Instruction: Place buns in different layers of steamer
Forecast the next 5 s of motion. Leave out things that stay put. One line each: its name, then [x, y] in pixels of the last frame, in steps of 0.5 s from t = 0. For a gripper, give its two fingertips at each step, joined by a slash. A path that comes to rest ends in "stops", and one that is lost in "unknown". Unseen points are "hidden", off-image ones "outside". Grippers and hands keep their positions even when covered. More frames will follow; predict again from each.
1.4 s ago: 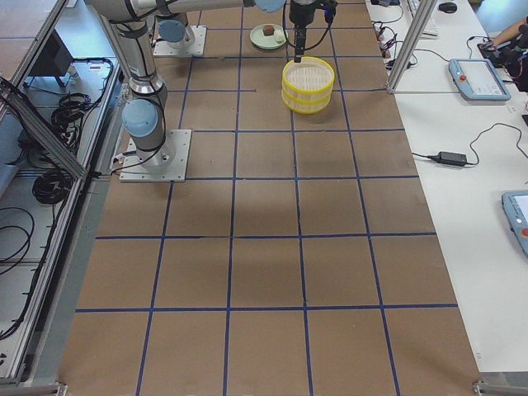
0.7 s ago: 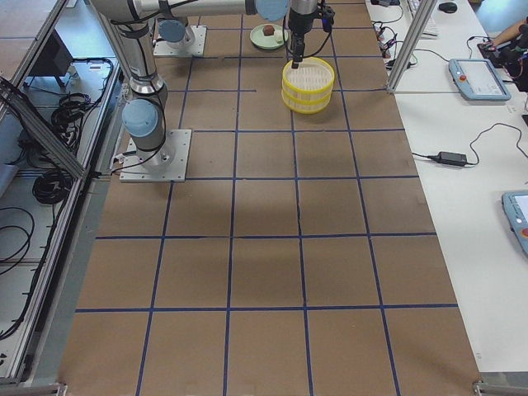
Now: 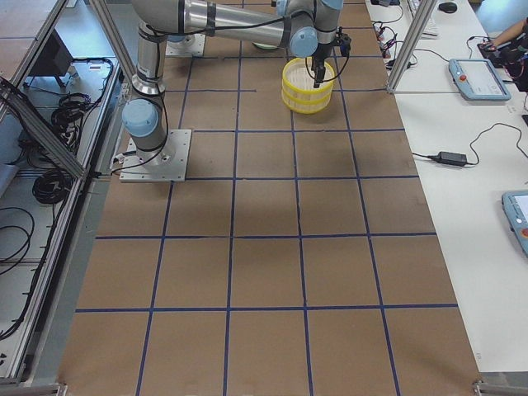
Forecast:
yellow steamer layer: [308, 79] [308, 79] [308, 79] [308, 79] [311, 80] [313, 90] [316, 101] [318, 117] [316, 119] [315, 122] [314, 115]
robot's left gripper: outside/[273, 6] [281, 8]/[280, 18] [283, 21]/[281, 30] [284, 26]/[282, 36] [278, 29]/[277, 38] [278, 31]/[278, 37] [289, 28]/[289, 30] [300, 27]/[301, 28] [310, 46]/[311, 46] [310, 64]/[312, 66] [305, 61]/[313, 66]
robot's right gripper: [314, 70]/[316, 86] [314, 78]/[315, 94] [309, 85]/[310, 100] [310, 91]/[311, 97] [311, 93]/[311, 95] [316, 91]/[316, 92] [323, 117]/[323, 119] [324, 133]/[325, 134] [321, 137]/[321, 139] stops

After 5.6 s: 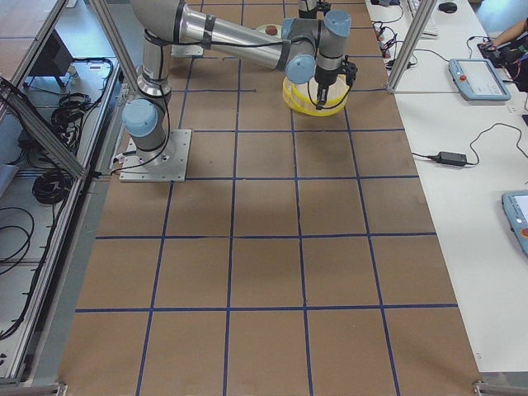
yellow steamer layer: [315, 93] [314, 87] [312, 82] [311, 78] stops
brown bun: [271, 31] hidden hidden hidden hidden hidden hidden hidden hidden hidden [316, 48]
robot's left gripper: [308, 41]/[310, 51] [294, 26]/[295, 36] [276, 24]/[277, 35] [269, 17]/[269, 28] [269, 19]/[269, 29] [270, 21]/[270, 31] [270, 25]/[270, 31] [276, 23]/[276, 25] [287, 16]/[287, 17] [301, 26]/[302, 27] [313, 50]/[314, 50]
robot's right gripper: [319, 107]/[319, 109] [314, 92]/[313, 94] [308, 90]/[308, 92] [306, 92]/[306, 93] [304, 93]/[304, 95] [304, 90]/[302, 96] [313, 70]/[310, 82] [315, 61]/[314, 75] [305, 58]/[305, 74] stops

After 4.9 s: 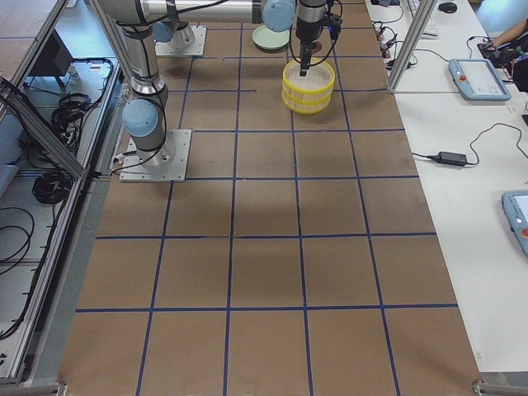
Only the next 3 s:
brown bun: [316, 47] [316, 55] [315, 63] [315, 69] stops
robot's left gripper: [312, 46]/[313, 47] [312, 55]/[317, 57] [310, 50]/[320, 55] [310, 39]/[317, 45] [304, 10]/[307, 17] outside outside

